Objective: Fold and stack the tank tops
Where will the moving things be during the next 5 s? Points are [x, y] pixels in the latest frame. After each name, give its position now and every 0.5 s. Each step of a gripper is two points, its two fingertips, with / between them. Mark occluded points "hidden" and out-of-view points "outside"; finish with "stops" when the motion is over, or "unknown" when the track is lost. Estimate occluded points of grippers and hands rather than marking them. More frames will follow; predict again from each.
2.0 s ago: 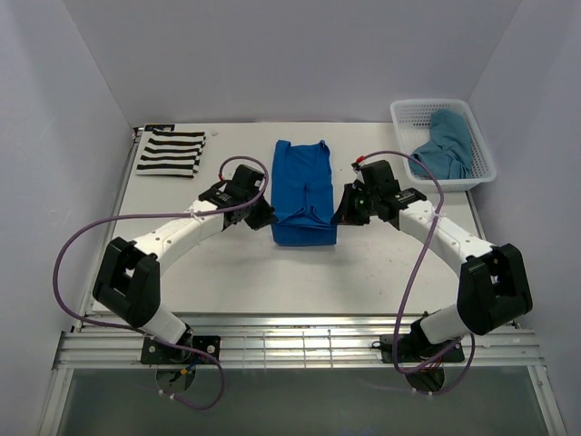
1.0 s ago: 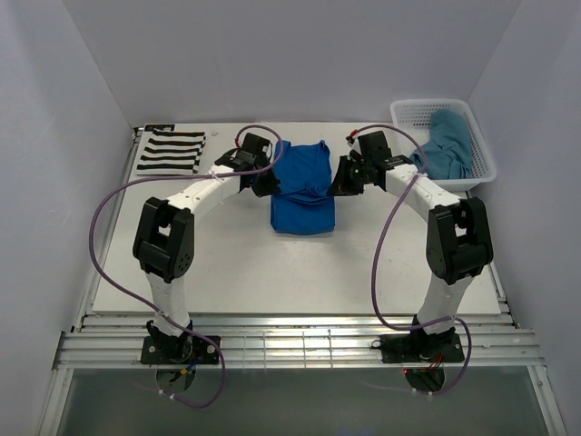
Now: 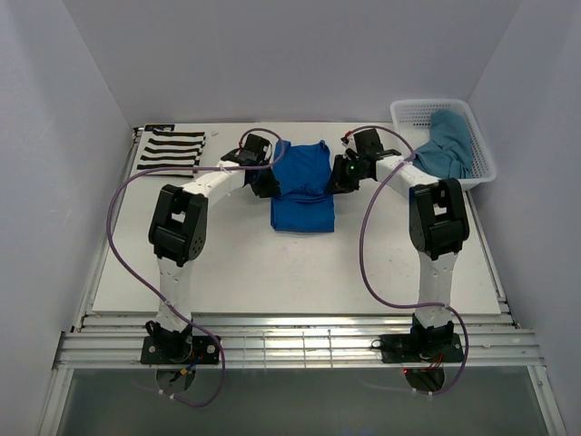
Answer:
bright blue tank top: [302, 188] [302, 188] [302, 188] [302, 188] [302, 188] [302, 189] [303, 194] [304, 203] [305, 207] [306, 203] [307, 200]
robot's left gripper: [275, 195]/[280, 193] [262, 193]/[286, 182] [254, 227]/[278, 215] [262, 231]/[280, 222] [270, 228]/[280, 223] [278, 227]/[278, 227] [275, 237]/[275, 237] [273, 243]/[273, 243] [279, 218]/[279, 218] [278, 196]/[278, 196] [279, 181]/[279, 181]
robot's right gripper: [325, 192]/[328, 192] [321, 184]/[341, 186] [321, 225]/[341, 228] [319, 228]/[341, 232] [321, 227]/[335, 231] [326, 230]/[330, 231] [330, 242]/[330, 242] [336, 250]/[337, 250] [336, 220]/[336, 220] [338, 200]/[338, 200] [337, 188]/[337, 188]

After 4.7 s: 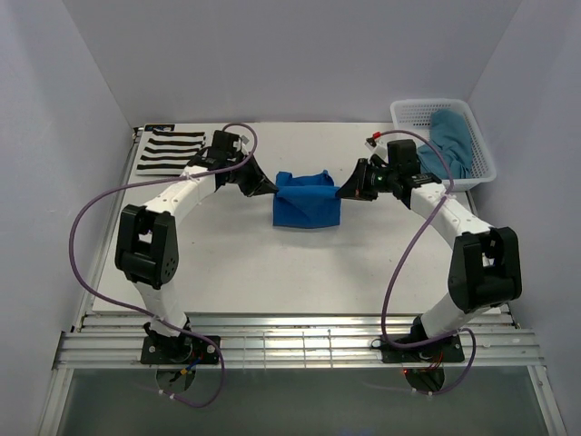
robot's left gripper: [277, 190]/[277, 190] [279, 181]/[279, 181] [279, 180]/[279, 180] [270, 177]/[289, 162] [286, 177]/[305, 164] [286, 179]/[304, 165] [283, 178]/[301, 164] [275, 165]/[296, 153] [265, 182]/[288, 175] [270, 195]/[290, 188] [283, 198]/[295, 194]
robot's right gripper: [337, 194]/[337, 195] [337, 188]/[337, 188] [333, 186]/[334, 186] [324, 172]/[340, 178] [312, 177]/[327, 182] [308, 175]/[323, 181] [313, 170]/[327, 177] [322, 152]/[338, 156] [334, 176]/[354, 178] [337, 178]/[358, 180] [339, 178]/[360, 180]

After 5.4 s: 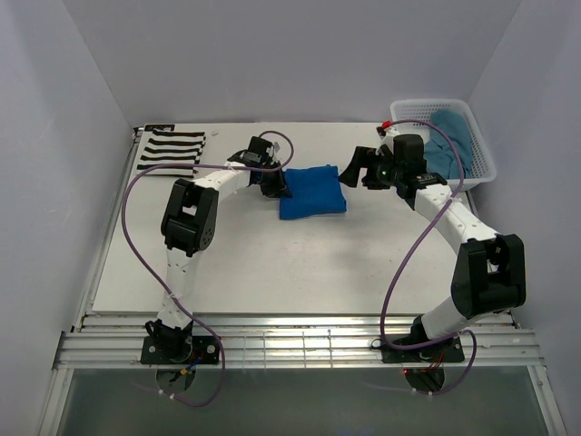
bright blue tank top: [312, 193] [292, 190] [258, 169] [225, 148] [206, 138] [198, 136] [190, 134] [187, 131] [181, 140] [177, 146] [171, 148]
robot's left gripper: [289, 198]/[290, 197] [268, 189]/[270, 189] [223, 162]/[225, 162] [196, 130]/[199, 130] [190, 121]/[192, 122] [176, 120]/[178, 121] [172, 118]/[174, 118] [171, 115]/[173, 115] [164, 128]/[166, 128] [156, 133]/[158, 134] [137, 136]/[162, 139]
robot's right gripper: [340, 178]/[362, 180] [347, 188]/[370, 190] [351, 184]/[376, 185] [354, 186]/[379, 187] [354, 187]/[379, 187] [353, 188]/[378, 188] [352, 191]/[376, 191] [352, 192]/[376, 192] [353, 192]/[377, 193] [354, 194]/[379, 195] [355, 197]/[380, 198]

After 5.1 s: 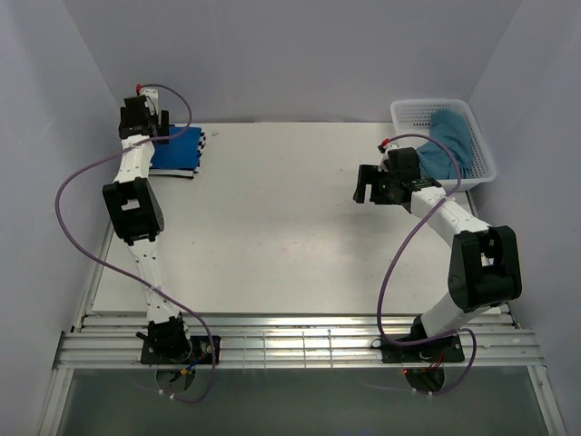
teal tank top: [445, 149] [445, 149] [445, 149] [445, 149] [444, 149] [443, 150] [434, 148] [386, 119] [289, 173] [288, 238] [289, 238]
robot's left gripper: [132, 135]/[159, 137] [142, 125]/[169, 117] [179, 176]/[203, 163] [196, 168]/[218, 159] [199, 169]/[221, 162] [198, 173]/[220, 164] [199, 175]/[220, 165] [197, 187]/[217, 171] [193, 201]/[212, 182] [203, 241]/[223, 221] [217, 285]/[238, 266]
robot's right gripper: [355, 197]/[380, 198] [366, 178]/[393, 180] [409, 141]/[437, 151] [409, 140]/[432, 152] [412, 150]/[434, 162] [422, 164]/[424, 165] [422, 139]/[423, 139] [379, 63]/[379, 63] [325, 127]/[326, 126] [356, 221]/[380, 223] [331, 279]/[356, 275]

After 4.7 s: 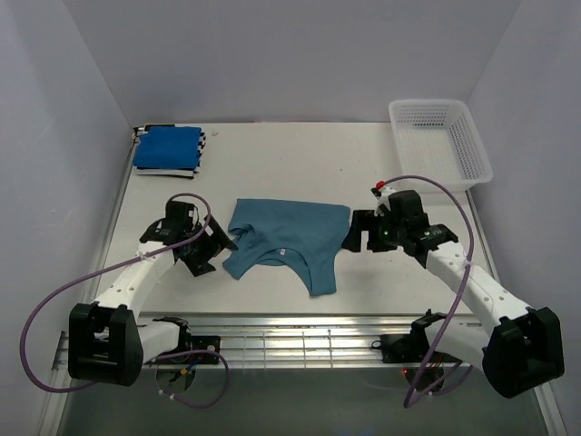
teal tank top: [289, 238] [289, 238] [290, 238] [290, 237] [282, 227] [293, 180] [296, 115] [297, 164] [298, 218] stops
robot's left gripper: [215, 267]/[236, 247] [220, 284]/[238, 266] [236, 269]/[236, 269] [237, 256]/[237, 256] [228, 184]/[228, 184] [239, 111]/[239, 111] [217, 45]/[217, 45] [220, 234]/[233, 227] [217, 226]/[237, 210] [252, 216]/[273, 202] [250, 204]/[270, 189]
robot's right gripper: [343, 244]/[367, 243] [326, 294]/[351, 287] [316, 295]/[342, 286] [326, 284]/[326, 284] [316, 223]/[317, 222] [329, 121]/[330, 121] [370, 61]/[371, 60] [324, 294]/[333, 282] [313, 244]/[338, 230] [329, 186]/[353, 184] [337, 185]/[359, 185]

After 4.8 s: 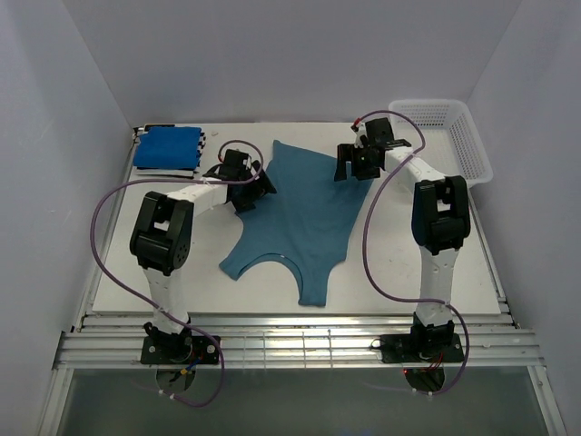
teal tank top: [298, 218] [290, 213] [281, 203] [283, 207] [285, 215] [287, 223] [288, 228] stops
robot's left gripper: [254, 206]/[275, 192] [245, 193]/[265, 178] [250, 162]/[271, 153] [265, 179]/[289, 176] [267, 243]/[292, 236] [253, 264]/[278, 256] [243, 270]/[269, 261] [238, 291]/[262, 275] [246, 290]/[263, 277] [260, 279]/[261, 279] [257, 285]/[257, 285]
robot's right gripper: [335, 180]/[357, 179] [340, 196]/[362, 197] [329, 232]/[350, 236] [339, 215]/[363, 220] [331, 222]/[354, 227] [335, 243]/[356, 248] [343, 260]/[365, 265] [354, 262]/[379, 270] [353, 262]/[379, 272] [360, 262]/[372, 267] [371, 278]/[372, 278]

